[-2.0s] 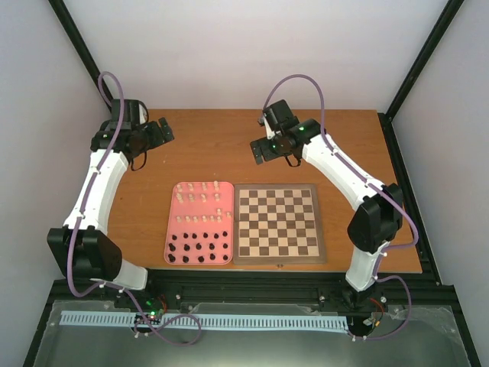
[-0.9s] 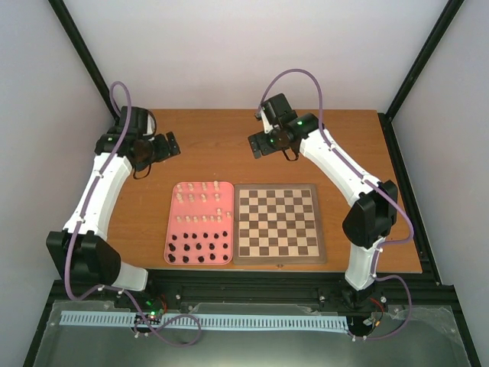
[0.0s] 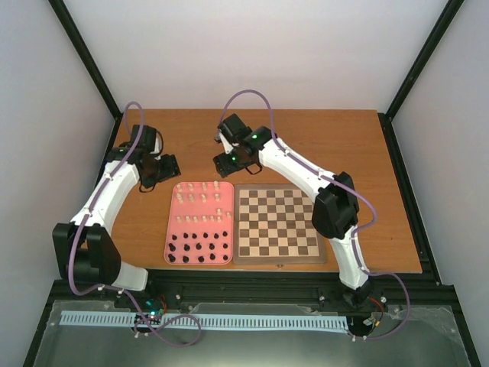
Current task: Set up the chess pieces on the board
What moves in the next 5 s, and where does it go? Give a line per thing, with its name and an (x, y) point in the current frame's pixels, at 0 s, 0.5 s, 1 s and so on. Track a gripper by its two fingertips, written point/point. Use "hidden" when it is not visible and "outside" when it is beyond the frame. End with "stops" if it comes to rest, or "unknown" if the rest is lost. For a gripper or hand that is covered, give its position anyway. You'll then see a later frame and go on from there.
robot's right gripper: (218, 171)/(237, 162) (216, 169)/(232, 162) (219, 173)/(232, 167) (214, 204)/(225, 196) (214, 202)/(224, 196) (213, 199)/(221, 194) (213, 198)/(219, 194) (215, 198)/(220, 195) (216, 198)/(219, 196) (225, 174)/(228, 173) (299, 184)/(303, 184)

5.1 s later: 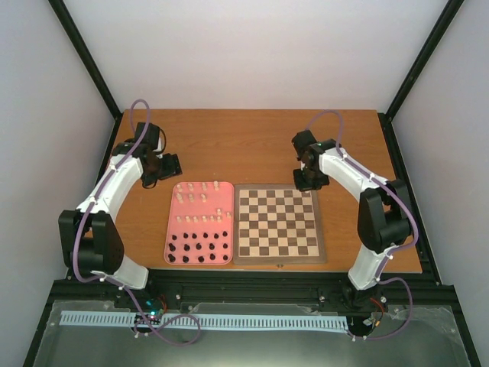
robot's left gripper: (158, 178)/(180, 171) (159, 179)/(181, 172) (159, 179)/(181, 172) (159, 179)/(181, 172) (159, 180)/(181, 173) (159, 180)/(181, 173) (150, 164)/(175, 155) (140, 156)/(166, 146) stops
robot's right gripper: (306, 188)/(309, 188) (306, 190)/(309, 189) (305, 191)/(308, 190) (303, 192)/(310, 191) (297, 192)/(314, 189) (245, 165)/(261, 160) (208, 191)/(221, 185) (193, 199)/(204, 194) (196, 197)/(207, 193) stops

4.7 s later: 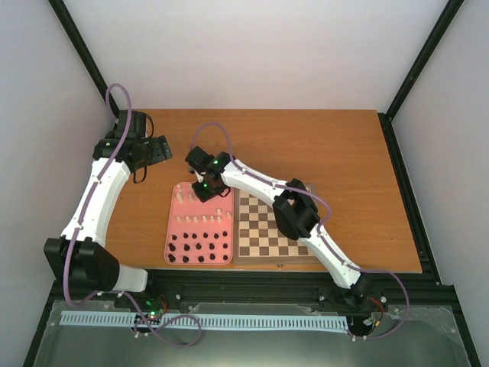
robot's right gripper: (200, 199)/(209, 194) (201, 200)/(207, 197) (203, 200)/(207, 198) (242, 180)/(245, 178) (289, 184)/(293, 184) (294, 189)/(298, 188) (294, 192)/(298, 191) (295, 191)/(299, 191) (294, 192)/(300, 190) (287, 185)/(299, 183) (239, 166)/(254, 160)

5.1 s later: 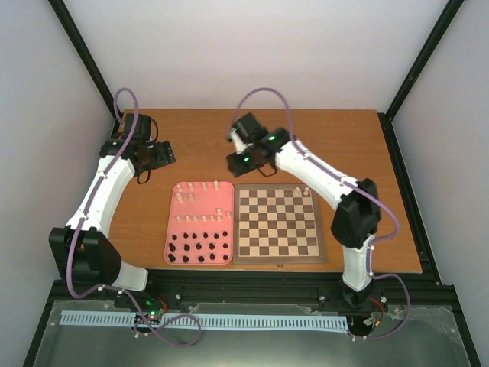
robot's left gripper: (144, 165)/(170, 156) (133, 151)/(160, 139) (129, 146)/(158, 134) (131, 149)/(159, 137) (131, 150)/(159, 138) (130, 150)/(158, 139) (130, 151)/(158, 139) (130, 151)/(158, 139) (132, 152)/(160, 141) (135, 156)/(162, 145) (136, 157)/(163, 146)
robot's right gripper: (229, 170)/(243, 164) (189, 193)/(202, 186) (187, 199)/(198, 194) (185, 200)/(196, 195) (187, 200)/(197, 195) (187, 200)/(196, 196) (190, 198)/(193, 196) (197, 190)/(200, 188) (266, 182)/(269, 181) (280, 186)/(284, 185) (284, 188)/(287, 187)

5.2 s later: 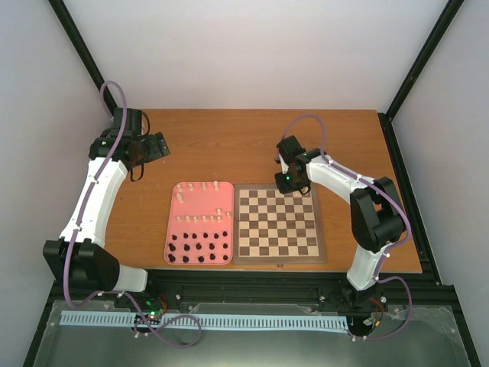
robot's left gripper: (136, 157)/(163, 147) (136, 157)/(163, 147) (136, 158)/(163, 147) (136, 159)/(163, 149) (136, 160)/(163, 150) (136, 160)/(163, 150) (136, 160)/(163, 150) (136, 160)/(163, 150) (140, 169)/(166, 159) (156, 197)/(174, 191) (169, 201)/(186, 196)
robot's right gripper: (284, 188)/(287, 187) (285, 189)/(288, 188) (284, 189)/(289, 187) (284, 189)/(289, 187) (285, 188)/(289, 188) (287, 189)/(290, 188) (286, 190)/(291, 188) (280, 188)/(292, 184) (268, 162)/(284, 158) (258, 160)/(275, 155) (265, 159)/(282, 155)

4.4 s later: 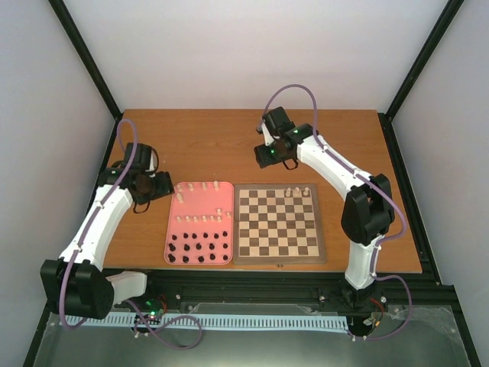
tall white chess piece: (180, 198) (180, 198) (180, 198) (180, 198) (180, 198) (180, 198) (180, 198) (184, 189) (217, 183) (270, 184) (278, 190)
robot's left gripper: (154, 194)/(173, 187) (168, 201)/(186, 195) (173, 202)/(187, 197) (175, 200)/(187, 196) (178, 197)/(184, 195) (176, 197)/(185, 194) (177, 200)/(183, 198) (178, 198)/(181, 197) (217, 173)/(221, 173) (273, 183)/(277, 184) (276, 190)/(279, 191)
robot's right gripper: (257, 160)/(274, 155) (265, 159)/(281, 155) (272, 160)/(288, 157) (272, 160)/(289, 157) (274, 160)/(291, 157) (276, 162)/(292, 158) (278, 163)/(295, 160) (279, 163)/(296, 160) (293, 157)/(311, 156) (315, 162)/(343, 165) (320, 160)/(348, 165)

